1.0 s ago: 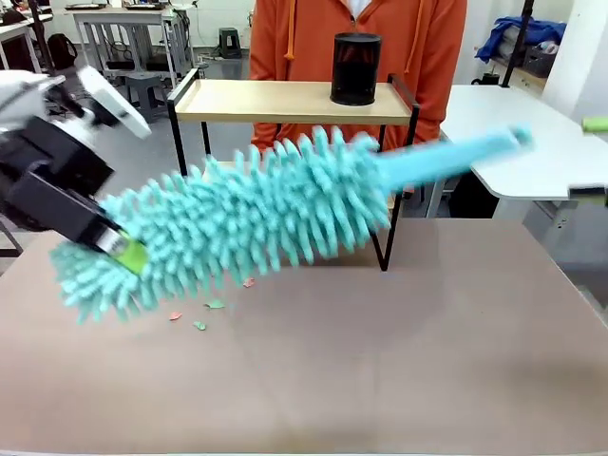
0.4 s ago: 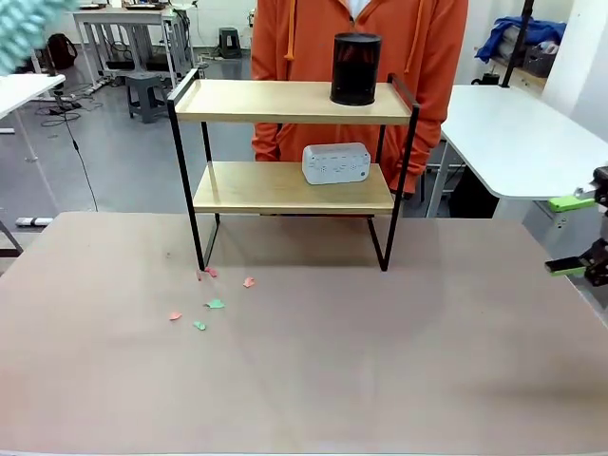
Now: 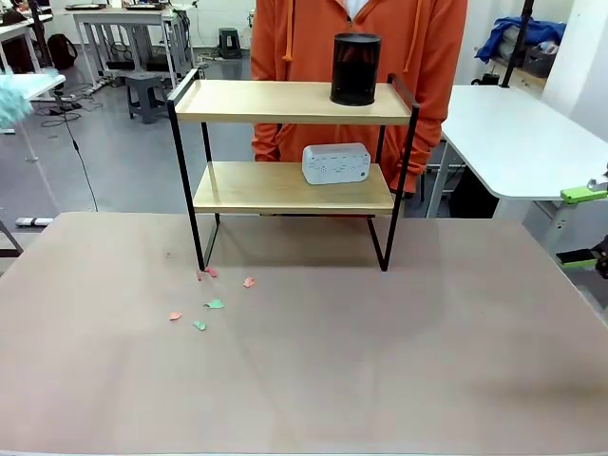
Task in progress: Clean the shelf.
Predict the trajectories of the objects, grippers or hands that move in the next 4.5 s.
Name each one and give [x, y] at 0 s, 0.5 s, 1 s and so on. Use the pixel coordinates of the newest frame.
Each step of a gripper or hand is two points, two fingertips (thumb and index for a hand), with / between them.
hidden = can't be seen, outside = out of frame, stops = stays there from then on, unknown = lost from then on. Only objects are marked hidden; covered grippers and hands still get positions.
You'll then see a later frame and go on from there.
turquoise microfiber duster: [8, 105] [23, 146] [27, 161] [27, 157] [46, 137] [81, 106] [235, 55] [237, 55] [246, 55] [252, 55]
hand on the left: outside [172, 193]/[177, 201] [108, 159]/[117, 171] [67, 136]/[78, 146] [95, 128]/[104, 139] [144, 118]/[149, 130] [253, 122]/[261, 136] [255, 123]/[267, 137] [262, 120]/[273, 133] [267, 118]/[276, 130]
robot's left gripper: outside outside outside outside outside outside/[7, 216] [82, 255]/[84, 309] [101, 274]/[98, 325] [97, 271]/[95, 323] [97, 271]/[95, 323]

